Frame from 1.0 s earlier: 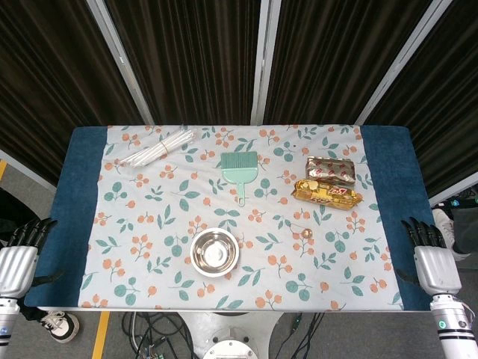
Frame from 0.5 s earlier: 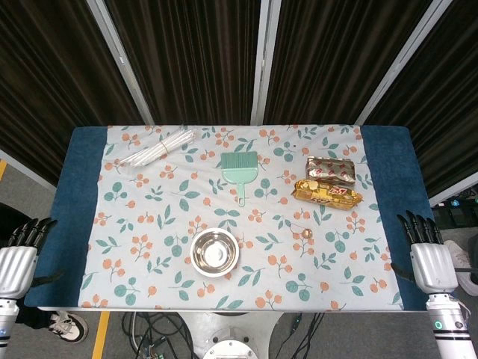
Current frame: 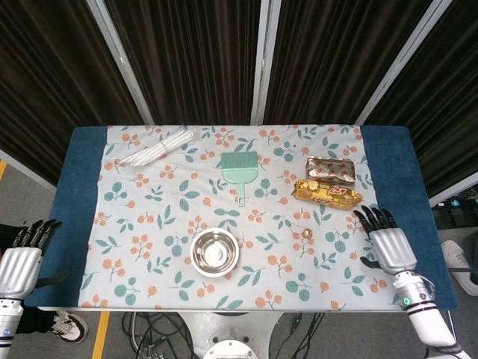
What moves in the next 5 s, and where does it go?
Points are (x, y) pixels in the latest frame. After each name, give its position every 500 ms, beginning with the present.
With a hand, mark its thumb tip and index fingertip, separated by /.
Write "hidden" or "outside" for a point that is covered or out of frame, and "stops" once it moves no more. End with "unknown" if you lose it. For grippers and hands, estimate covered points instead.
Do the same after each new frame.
right robot hand: (361, 257)/(354, 211) (329, 244)/(317, 209) (321, 239)/(311, 215) (315, 236)/(307, 218) (312, 235)/(306, 222) (310, 235)/(306, 226) (309, 235)/(307, 228) (309, 235)/(307, 229) (310, 234)/(308, 229) (311, 233)/(309, 229) (312, 231)/(311, 227)

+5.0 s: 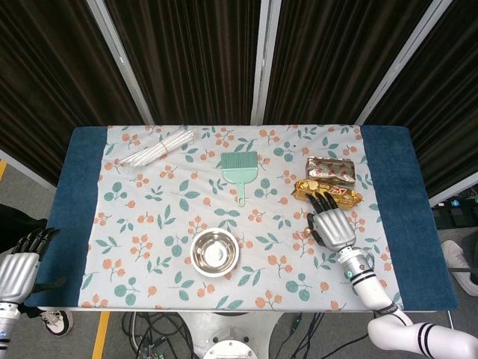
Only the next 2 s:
small golden bell: (308, 231) (308, 230) (317, 229) (313, 237) (311, 241)
right robot hand: (312, 231)/(311, 227) (315, 229)/(313, 225) (323, 230)/(320, 227) (316, 238)/(315, 235) (313, 242)/(311, 239)

